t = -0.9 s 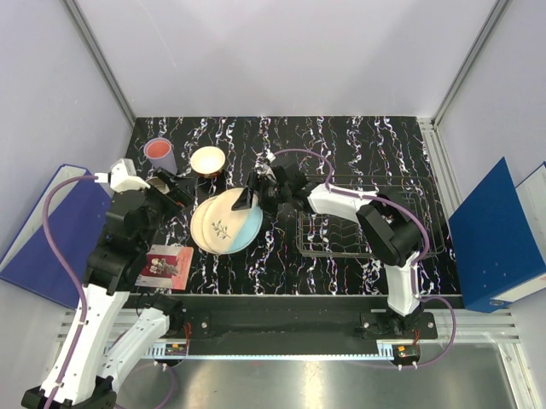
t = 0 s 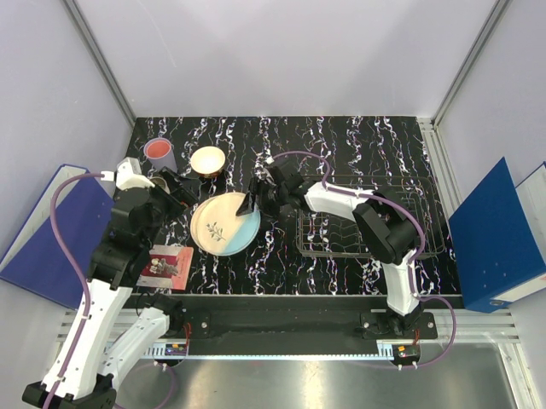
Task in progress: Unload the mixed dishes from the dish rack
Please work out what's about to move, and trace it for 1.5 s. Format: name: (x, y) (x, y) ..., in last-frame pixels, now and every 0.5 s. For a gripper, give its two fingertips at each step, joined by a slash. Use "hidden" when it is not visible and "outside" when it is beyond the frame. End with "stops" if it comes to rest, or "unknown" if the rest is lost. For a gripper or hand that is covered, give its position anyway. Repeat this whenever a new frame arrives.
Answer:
robot's left gripper: (174, 196)/(199, 180) (176, 196)/(200, 181) (179, 196)/(203, 181) (188, 201)/(215, 190)
robot's right gripper: (238, 214)/(254, 220) (246, 214)/(266, 219) (261, 208)/(284, 210) (286, 166)/(313, 164)

